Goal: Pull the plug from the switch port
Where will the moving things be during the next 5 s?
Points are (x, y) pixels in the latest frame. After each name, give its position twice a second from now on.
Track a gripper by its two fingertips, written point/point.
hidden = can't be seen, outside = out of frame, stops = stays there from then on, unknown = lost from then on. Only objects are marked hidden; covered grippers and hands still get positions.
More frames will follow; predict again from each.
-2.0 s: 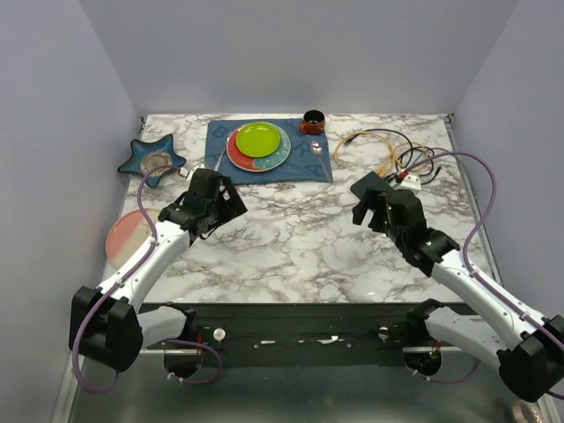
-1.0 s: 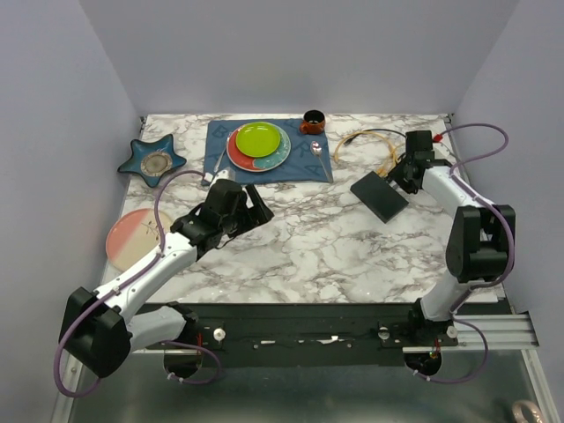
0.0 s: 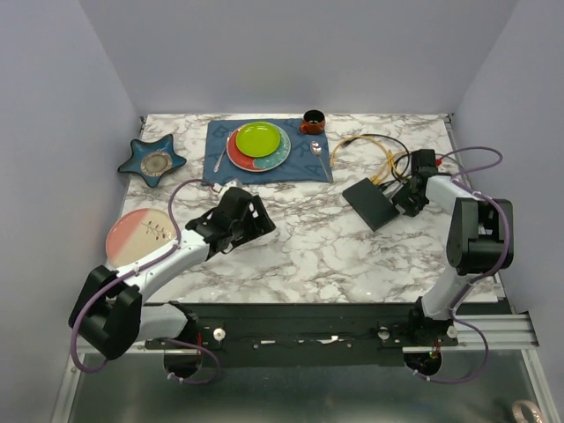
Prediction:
black network switch: (370, 204) (361, 204) (361, 204) (361, 204) (362, 204) (363, 206) (362, 207) (363, 207) (363, 207) (362, 222) (352, 243)
yellow ethernet cable: (402, 167) (397, 171) (397, 171) (397, 171) (399, 172) (408, 177) (411, 180) (410, 180) (410, 180) (408, 193) (400, 210)
yellow ethernet cable: (365, 154) (361, 156) (361, 156) (361, 156) (363, 157) (370, 161) (372, 162) (372, 162) (372, 162) (369, 173) (362, 189)
curved black cable: (382, 157) (379, 159) (379, 159) (379, 159) (381, 160) (388, 164) (389, 165) (389, 165) (389, 165) (386, 176) (380, 192)
coiled black cable: (411, 172) (406, 176) (406, 176) (406, 176) (408, 177) (413, 181) (416, 182) (415, 183) (415, 183) (413, 196) (404, 216)
grey ethernet cable: (437, 178) (434, 181) (434, 181) (434, 181) (434, 181) (436, 182) (437, 183) (437, 183) (437, 183) (437, 194) (433, 209)
robot's left gripper: (251, 236)/(274, 226) (278, 230)/(300, 223) (301, 217)/(316, 213) (322, 214)/(326, 213) (340, 214)/(343, 213) (345, 222)/(348, 222) (344, 244)/(348, 244) (319, 240)/(325, 240) (317, 241)/(323, 241) (317, 245)/(322, 245) (312, 252)/(317, 251)
robot's right gripper: (396, 207)/(404, 214) (388, 222)/(397, 228) (396, 193)/(404, 198) (391, 195)/(393, 196) (384, 210)/(386, 212) (387, 221)/(389, 222) (369, 228)/(372, 230) (386, 182)/(390, 185) (392, 189)/(396, 192) (391, 209)/(395, 212) (381, 230)/(385, 233)

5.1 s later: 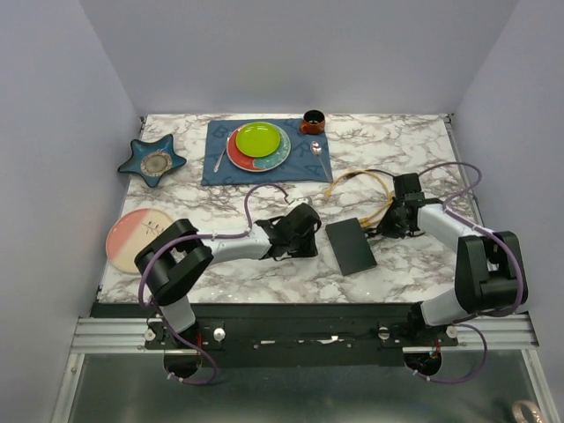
black network switch: (351, 246) (325, 264) (305, 274) (305, 274) (305, 274) (303, 272) (291, 262) (271, 249) (271, 249) stops
yellow ethernet cable: (398, 212) (361, 222) (326, 222) (326, 222) (326, 222) (339, 226) (345, 241) (339, 257) stops
yellow ethernet cable: (360, 191) (329, 203) (287, 214) (287, 214) (287, 214) (298, 214) (312, 213) (317, 214) (318, 215) (318, 215) (322, 219)
curved black cable: (379, 195) (348, 205) (306, 210) (306, 210) (306, 210) (317, 212) (330, 219) (333, 225) (332, 226) (332, 226) (334, 232)
coiled black cable: (403, 219) (369, 228) (337, 224) (337, 224) (337, 224) (348, 230) (350, 247) (339, 264) (337, 263) stops
grey ethernet cable: (432, 211) (408, 223) (379, 221) (379, 221) (379, 221) (387, 230) (385, 254) (365, 281) (363, 280) (363, 280) (359, 283)
robot's left gripper: (311, 253)/(317, 252) (291, 251)/(297, 250) (257, 254)/(267, 251) (263, 260)/(264, 260) (279, 284)/(279, 284) (286, 283)/(286, 283) (275, 267)/(275, 267) (269, 232)/(269, 232) (250, 245)/(250, 245) (248, 277)/(248, 277) (263, 272)/(263, 272)
robot's right gripper: (379, 231)/(382, 234) (349, 243)/(354, 244) (324, 240)/(330, 241) (351, 231)/(351, 231) (340, 260)/(340, 260) (324, 268)/(324, 268) (311, 270)/(311, 270) (280, 257)/(280, 257) (301, 214)/(301, 214) (304, 215)/(304, 215) (309, 233)/(309, 233)

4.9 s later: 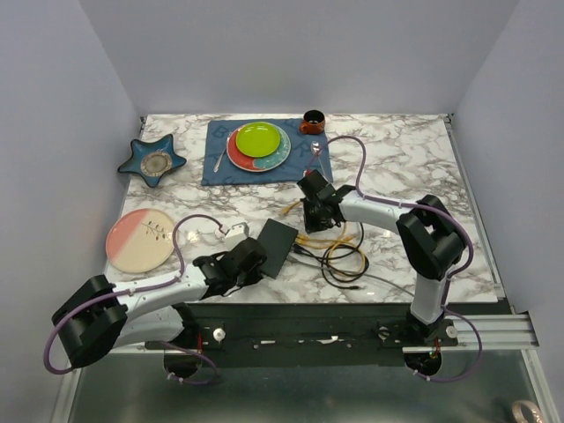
black network switch: (271, 249) (284, 235) (289, 220) (286, 208) (285, 204) (285, 204) (291, 209) stops
yellow ethernet cable: (337, 256) (332, 273) (315, 277) (294, 269) (288, 266) (288, 266) (308, 265) (308, 265) (308, 265) (305, 266) (300, 266)
yellow ethernet cable: (318, 215) (338, 238) (340, 249) (329, 247) (326, 247) (326, 247) (344, 240) (344, 240) (343, 240) (341, 241) (337, 243)
curved black cable: (332, 226) (342, 254) (338, 264) (323, 262) (319, 261) (319, 261) (337, 258) (337, 258) (337, 258) (334, 259) (330, 260)
coiled black cable: (337, 263) (328, 278) (307, 279) (282, 268) (275, 265) (275, 265) (299, 266) (299, 266) (298, 266) (296, 267) (293, 269)
grey ethernet cable: (363, 280) (344, 296) (329, 296) (302, 288) (295, 286) (295, 286) (310, 297) (310, 297) (310, 297) (308, 298) (306, 299)
robot's left gripper: (260, 274)/(260, 274) (265, 257)/(265, 257) (264, 233)/(264, 233) (276, 213)/(276, 213) (242, 200)/(242, 200) (253, 207)/(253, 207) (265, 216)/(265, 216) (254, 205)/(255, 204) (267, 208)/(288, 200) (276, 214)/(282, 212) (272, 212)/(280, 210)
robot's right gripper: (309, 232)/(309, 232) (319, 242)/(319, 242) (316, 243)/(316, 243) (303, 224)/(303, 224) (315, 225)/(315, 225) (318, 211)/(318, 211) (319, 208)/(319, 208) (328, 210)/(328, 210) (332, 220)/(333, 220) (321, 240)/(321, 240) (310, 244)/(310, 244)

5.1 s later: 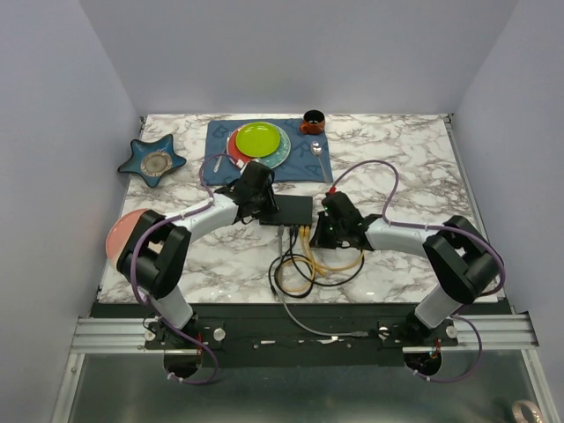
robot's left gripper: (271, 212)/(279, 209) (253, 194)/(277, 184) (242, 193)/(263, 178) (271, 201)/(288, 193) (270, 212)/(290, 204) (272, 212)/(290, 204) (284, 208)/(287, 207) (281, 213)/(282, 213) stops
robot's right gripper: (312, 244)/(312, 244) (329, 211)/(358, 213) (330, 195)/(359, 195) (319, 200)/(342, 204) (309, 214)/(326, 220) (313, 225)/(326, 231) (311, 227)/(319, 233) (308, 227)/(314, 231) (306, 225)/(310, 229) stops

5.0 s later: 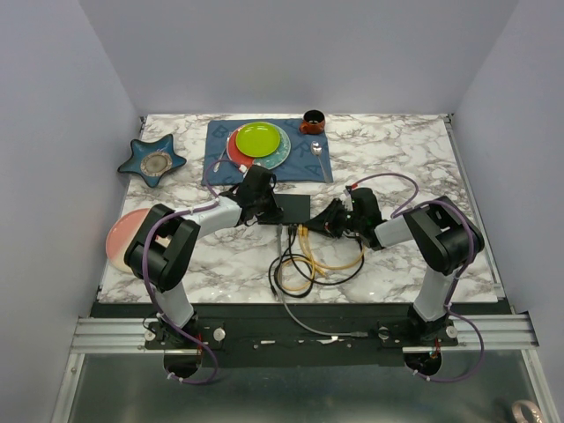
yellow ethernet cable: (300, 266) (300, 266) (300, 266) (300, 266) (300, 266) (300, 267) (304, 267) (324, 255) (361, 223) (400, 192) (427, 205)
robot's left gripper: (282, 212)/(282, 212) (282, 213)/(282, 213) (283, 213)/(283, 213) (282, 217)/(282, 217) (293, 229)/(293, 229) (296, 226)/(296, 226) (297, 224)/(297, 224) (290, 217)/(290, 217) (285, 220)/(285, 220) (282, 219)/(283, 219) (269, 222)/(284, 214)
robot's right gripper: (306, 225)/(308, 227) (304, 224)/(308, 228) (306, 226)/(307, 227) (305, 227)/(306, 228) (305, 227)/(306, 228) (307, 228)/(308, 228) (313, 235)/(314, 235) (350, 216)/(351, 217) (391, 180)/(392, 181) (450, 157)/(451, 158) (424, 173)/(440, 189)

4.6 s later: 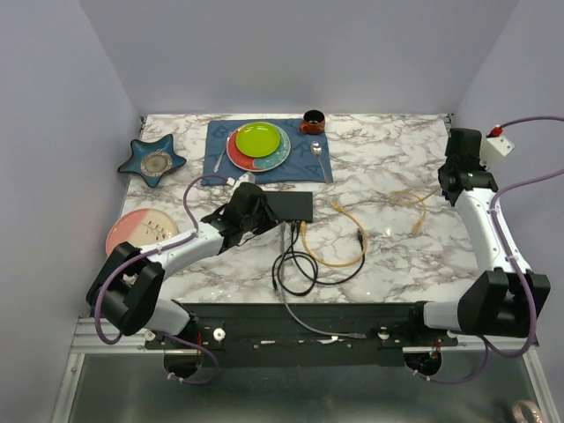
yellow ethernet cable: (416, 204) (432, 206) (441, 214) (447, 223) hidden hidden hidden hidden (453, 231) stops
robot's left gripper: (279, 220)/(281, 219) (265, 224)/(285, 214) (268, 207)/(283, 199) (281, 200)/(282, 200) (279, 208)/(279, 208) stops
robot's right gripper: (455, 174)/(456, 175) (402, 172)/(418, 187) (326, 212)/(339, 217) (308, 225)/(318, 230) (303, 226)/(310, 230) (300, 222)/(306, 226) (303, 223)/(306, 227) stops

